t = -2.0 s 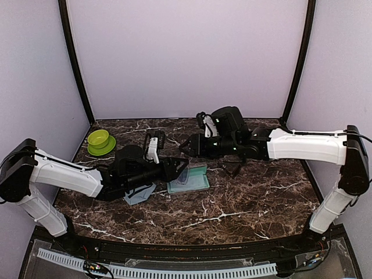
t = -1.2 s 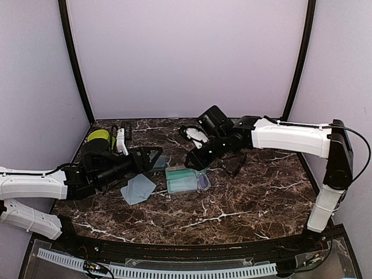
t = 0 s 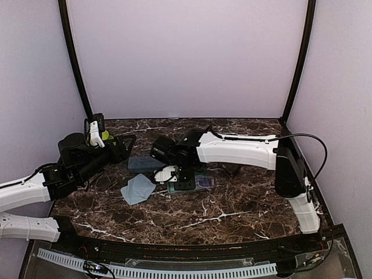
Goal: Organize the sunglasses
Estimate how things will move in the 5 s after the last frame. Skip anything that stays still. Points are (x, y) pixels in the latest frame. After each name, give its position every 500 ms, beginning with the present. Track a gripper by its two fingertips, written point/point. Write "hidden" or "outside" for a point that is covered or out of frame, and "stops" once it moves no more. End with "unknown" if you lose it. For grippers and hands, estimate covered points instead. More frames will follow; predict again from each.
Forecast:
clear sunglasses with purple lenses: (198, 183) (196, 183) (193, 182) (191, 181) (189, 182) stops
robot's left gripper: (123, 140)/(135, 137) (123, 141)/(135, 138) (123, 142)/(135, 139) (122, 144)/(135, 140) (122, 145)/(135, 142) (122, 145)/(134, 142) (123, 146)/(135, 142) (126, 147)/(138, 144) (126, 147)/(138, 144) (126, 148)/(139, 145) (135, 149)/(149, 148)
robot's right gripper: (184, 189)/(183, 177) (182, 187)/(180, 176) (180, 189)/(177, 177) (180, 190)/(177, 179) (180, 192)/(176, 179) (179, 192)/(176, 179) (178, 192)/(176, 179) (178, 190)/(176, 177) (177, 189)/(176, 176) (179, 191)/(179, 177) (191, 175)/(196, 158)

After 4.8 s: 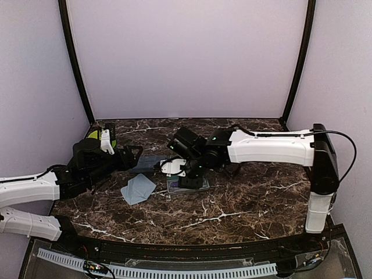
robot's left gripper: (129, 150)/(142, 148) (154, 149)/(168, 150) (176, 155)/(186, 155) (182, 160)/(191, 161) (183, 160)/(191, 161) (183, 159)/(191, 161) (185, 156)/(193, 157) (188, 162)/(195, 163) (189, 166)/(194, 167) (191, 172)/(195, 173) (191, 182)/(195, 183)
robot's right gripper: (183, 186)/(184, 170) (202, 158)/(212, 147) (204, 154)/(213, 151) (214, 174)/(221, 173) (208, 183)/(213, 183) (207, 184)/(210, 183) stops

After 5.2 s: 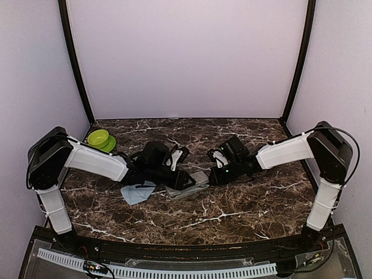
robot's left gripper: (188, 181)/(195, 183) (178, 177)/(193, 189) (178, 179)/(191, 196) (179, 180)/(190, 195) (177, 182)/(187, 196) (177, 182)/(187, 196) (179, 183)/(189, 197) (180, 184)/(189, 197) (180, 184)/(190, 197) (177, 186)/(190, 201) (175, 184)/(189, 199)
robot's right gripper: (207, 183)/(208, 183) (207, 183)/(208, 182) (207, 183)/(208, 183) (207, 183)/(208, 183) (207, 182)/(209, 182) (207, 182)/(213, 180) (210, 183)/(216, 182) (212, 187)/(218, 187) (212, 189)/(218, 188) (213, 189)/(218, 189) (215, 184)/(221, 184)

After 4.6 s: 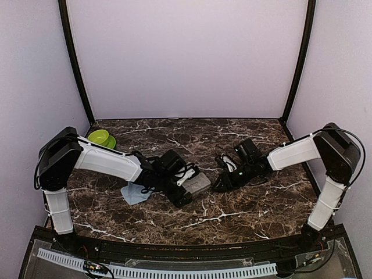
grey glasses case: (191, 185) (194, 181) (198, 177) (195, 166) (193, 160) stops
blue glasses case: hidden hidden (147, 164) (147, 164) (147, 164) (147, 164) (147, 164) (147, 164) (147, 163) (148, 158) (173, 163)
robot's left gripper: (177, 187)/(190, 202) (175, 185)/(188, 198) (183, 182)/(191, 194) (182, 160)/(189, 171) (182, 158)/(190, 170) (176, 151)/(184, 166) (149, 147)/(158, 164) (150, 155)/(158, 170) (151, 160)/(158, 172) (150, 152)/(157, 163) (175, 154)/(184, 165)
robot's right gripper: (213, 189)/(218, 189) (216, 182)/(222, 182) (228, 172)/(235, 171) (231, 172)/(237, 172) (231, 175)/(237, 174) (230, 174)/(236, 173) (227, 174)/(232, 174) (227, 177)/(232, 177) (226, 178)/(232, 177) (227, 176)/(232, 176) (218, 170)/(226, 168)

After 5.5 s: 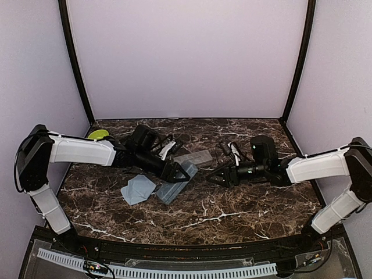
blue glasses case: (177, 183) (181, 184) (185, 186) (188, 188) (187, 192) (188, 192) (189, 194) (190, 195) (191, 197) (192, 200) (192, 200)
robot's left gripper: (180, 176)/(189, 179) (188, 180)/(196, 183) (190, 180)/(197, 183) (193, 182)/(198, 185) (193, 186)/(198, 190) (194, 187)/(198, 190) (193, 186)/(198, 191) (188, 192)/(193, 197) (188, 196)/(191, 201) (190, 198)/(191, 203) (187, 196)/(186, 200)
robot's right gripper: (207, 179)/(212, 174) (201, 180)/(206, 174) (201, 188)/(204, 179) (201, 189)/(201, 179) (201, 187)/(200, 179) (201, 187)/(200, 179) (202, 187)/(201, 180) (203, 188)/(202, 181) (204, 190)/(202, 182) (209, 195)/(205, 184) (210, 198)/(205, 186)

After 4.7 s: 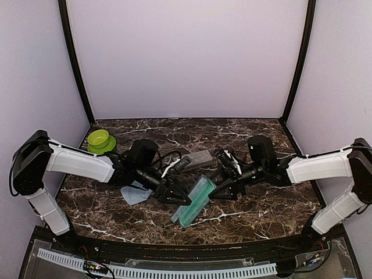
blue glasses case: (194, 201) (191, 199) (190, 198) (188, 195) (188, 198) (191, 206) (188, 201) (187, 201) (186, 200) stops
robot's left gripper: (190, 198)/(189, 202) (187, 195)/(184, 197) (185, 192)/(183, 193) (184, 190)/(181, 190) (181, 187)/(179, 186) (165, 188)/(169, 182) (167, 177)/(172, 180) (177, 193)/(181, 198) (179, 194)/(182, 198) (178, 193)/(180, 196) (176, 189)/(178, 192)
robot's right gripper: (210, 197)/(206, 186) (211, 199)/(205, 186) (210, 198)/(205, 185) (210, 198)/(205, 185) (209, 198)/(205, 185) (216, 207)/(207, 194) (207, 199)/(205, 190) (206, 197)/(203, 188) (205, 199)/(203, 191) stops

